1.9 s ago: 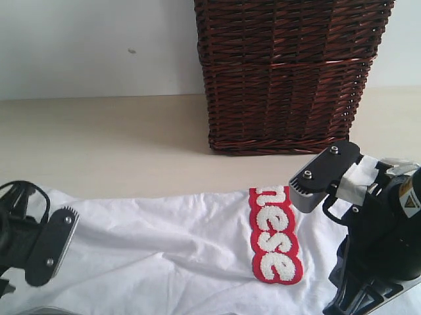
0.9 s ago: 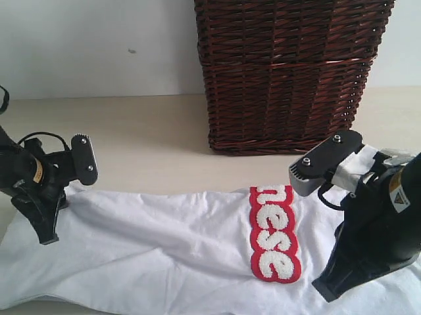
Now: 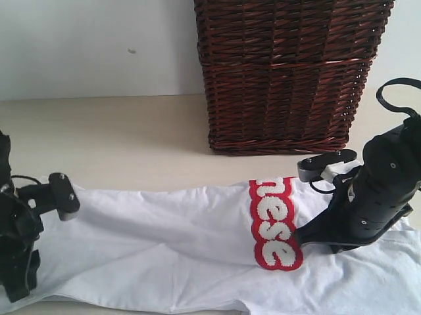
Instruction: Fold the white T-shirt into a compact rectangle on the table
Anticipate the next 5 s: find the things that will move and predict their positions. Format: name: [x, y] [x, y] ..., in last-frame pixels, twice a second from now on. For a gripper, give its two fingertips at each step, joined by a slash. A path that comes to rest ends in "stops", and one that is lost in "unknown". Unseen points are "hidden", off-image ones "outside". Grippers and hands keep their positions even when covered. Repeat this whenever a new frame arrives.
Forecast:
white T-shirt with red lettering: [216, 251] [212, 255] [208, 262] [205, 268] [196, 263] [178, 256] [180, 262] [183, 260] [199, 256] [208, 254] [214, 253]
robot's left gripper: [26, 263]/[32, 287] [5, 275]/[10, 301] outside [71, 201]/[76, 204] [131, 221]/[131, 221] [109, 225]/[110, 225] [162, 188]/[162, 188] [150, 221]/[150, 221] [90, 224]/[91, 224] [13, 216]/[13, 216] [15, 186]/[15, 186]
robot's right gripper: [337, 256]/[337, 256] [338, 257]/[339, 257] [343, 276]/[343, 275] [315, 215]/[315, 215] [334, 222]/[334, 222] [351, 215]/[351, 215] [311, 184]/[312, 184] [312, 216]/[313, 216] [334, 218]/[335, 218] [343, 214]/[343, 214] [328, 198]/[328, 198]

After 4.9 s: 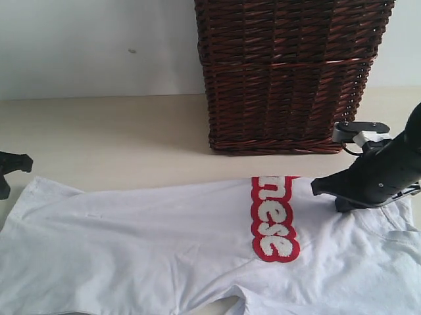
robot's left gripper: [8, 192]/[9, 192] [35, 188]/[36, 188] [204, 291]/outside outside [117, 154]/[117, 154] outside outside outside outside stops
robot's right gripper: [337, 207]/[337, 207] [302, 180]/[324, 179] [341, 185]/[368, 180] [340, 178]/[368, 174] [339, 178]/[366, 174] [338, 176]/[365, 173] stops

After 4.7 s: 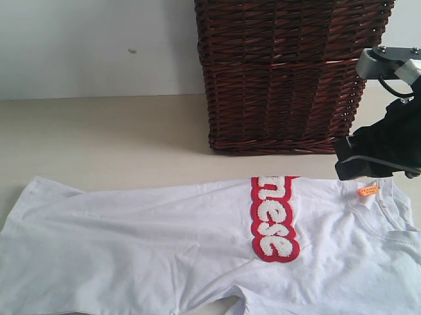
robot's right gripper: [336, 173]/[363, 170] [336, 173]/[363, 170] [336, 173]/[363, 170] [336, 172]/[363, 169] [337, 212]/[363, 207] [284, 282]/[287, 278] outside outside outside [319, 290]/[318, 285] [310, 239]/[315, 200]

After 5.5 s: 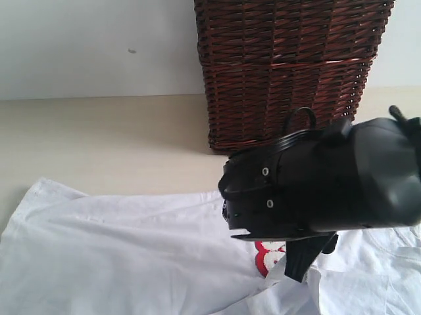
robot's right gripper: [325, 231]/[336, 192] outside/[294, 284] [317, 284]/[325, 260] [283, 195]/[283, 194] [304, 258]/[303, 219] [299, 243]/[298, 207] [288, 202]/[288, 202] [336, 139]/[336, 139] outside outside [385, 226]/outside

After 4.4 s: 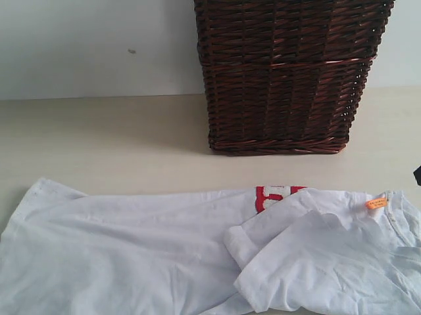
white T-shirt with red lettering: [214, 257] [214, 257] [214, 257] [242, 258] [310, 261] [280, 252] [224, 253] [168, 261] stops
robot's right gripper: outside [393, 223]/outside [355, 214]/[392, 240] [376, 247]/[379, 249] outside [365, 160]/[369, 161] [147, 184]/[152, 184] [33, 254]/[76, 241] [206, 222]/[227, 208] [240, 200]/[240, 200] [145, 221]/[175, 205]

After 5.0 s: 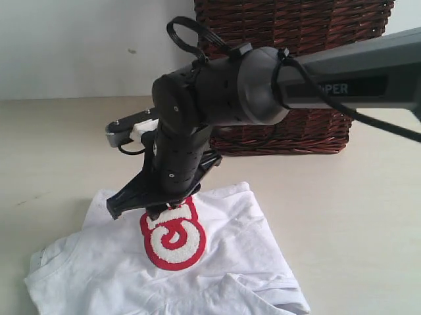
white T-shirt with red lettering: [168, 261] [185, 251] [203, 240] [212, 240] [218, 243] [221, 245] [244, 248] [251, 247] [251, 241] [250, 231] [249, 221]
robot's right gripper: [148, 216]/[171, 204] [172, 246]/[183, 240] [189, 189]/[201, 183] [214, 208]/[244, 189] [252, 189]/[269, 176] [285, 246]/[285, 246] [314, 248]/[314, 248] [277, 217]/[278, 217] [251, 228]/[251, 228] [252, 207]/[253, 207] [292, 117]/[292, 117]

